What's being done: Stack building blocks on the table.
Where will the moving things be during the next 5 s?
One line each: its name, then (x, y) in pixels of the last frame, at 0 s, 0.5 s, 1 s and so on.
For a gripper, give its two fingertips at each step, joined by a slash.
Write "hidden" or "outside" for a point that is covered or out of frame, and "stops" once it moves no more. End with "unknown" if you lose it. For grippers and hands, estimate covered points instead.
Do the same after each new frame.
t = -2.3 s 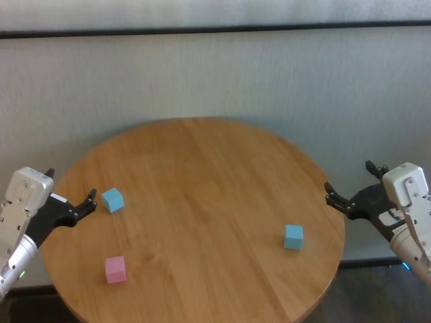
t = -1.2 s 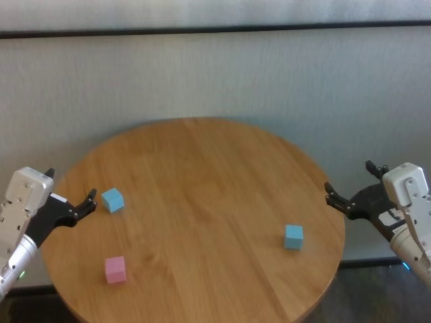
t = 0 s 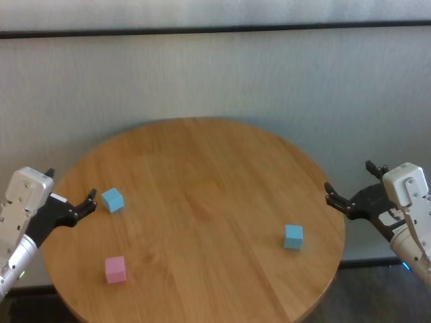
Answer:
robot's left gripper: (59, 168)/(97, 189) (72, 188)/(106, 210) (89, 213)/(117, 239) (107, 231)/(129, 263) (119, 239)/(137, 273) (124, 243)/(141, 277) (124, 245)/(141, 279) (121, 249)/(138, 281) (119, 251)/(136, 283) (121, 252)/(136, 281) (124, 256)/(134, 276)

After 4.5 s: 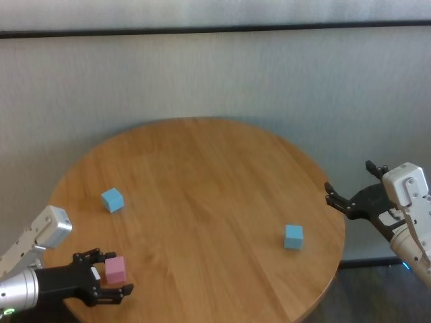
pink cube: (116, 269) (118, 273) (119, 273) (133, 261) (163, 247) (190, 253) (201, 257) (202, 258) (202, 263) stops
robot's left gripper: (121, 252)/(136, 281) (124, 256)/(134, 276) (125, 258)/(133, 271) (137, 246)/(145, 259) (169, 233)/(176, 246) (198, 238)/(204, 252) (209, 243)/(215, 257) (210, 244)/(217, 258) (209, 240)/(218, 261) (205, 230)/(220, 261) (178, 191)/(201, 223)

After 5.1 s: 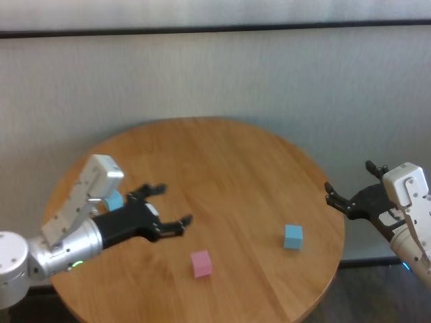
robot's left gripper: (166, 182)/(192, 211) (103, 158)/(139, 178) (93, 157)/(130, 176) (96, 157)/(133, 177) stops
robot's right gripper: (327, 182)/(364, 163) (327, 182)/(364, 163) (321, 190)/(357, 170) (309, 211)/(343, 194) (297, 224)/(331, 210) (286, 233)/(321, 220) (282, 237)/(317, 226) (281, 237)/(317, 227) (277, 234)/(313, 226) stops

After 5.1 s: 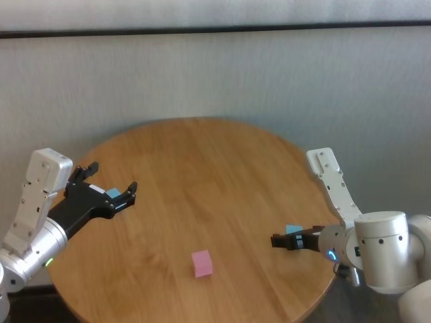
light blue cube: (294, 237) (294, 237) (294, 237) (295, 236) (294, 234) (285, 226) (261, 205) (243, 223) (225, 240) (217, 245) (211, 247)
robot's right gripper: (275, 235)/(311, 228) (274, 234)/(311, 228) (277, 233)/(307, 228) (283, 232)/(302, 229) (284, 231)/(298, 229) (274, 218)/(286, 213) (252, 212)/(261, 203) (230, 229)/(236, 217) (220, 249)/(223, 235) (211, 255)/(213, 240) (202, 255)/(205, 240)

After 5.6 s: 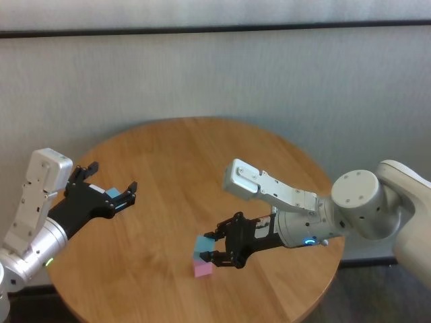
robot's right gripper: (199, 257)/(202, 243) (199, 258)/(203, 244) (200, 259)/(203, 245) (198, 259)/(202, 245) (198, 258)/(202, 245) (197, 262)/(202, 242) (195, 261)/(204, 231) (199, 214)/(219, 181) (230, 166)/(262, 140) stops

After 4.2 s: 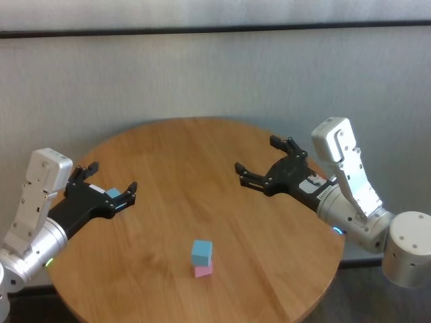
robot's left gripper: (98, 158)/(134, 178) (99, 157)/(134, 179) (92, 157)/(125, 179) (102, 156)/(132, 177) (106, 164)/(134, 184) (95, 175)/(122, 195) (96, 178)/(121, 198) (103, 178)/(127, 199) (104, 180)/(128, 201) (101, 181)/(126, 201) (100, 182)/(125, 201)

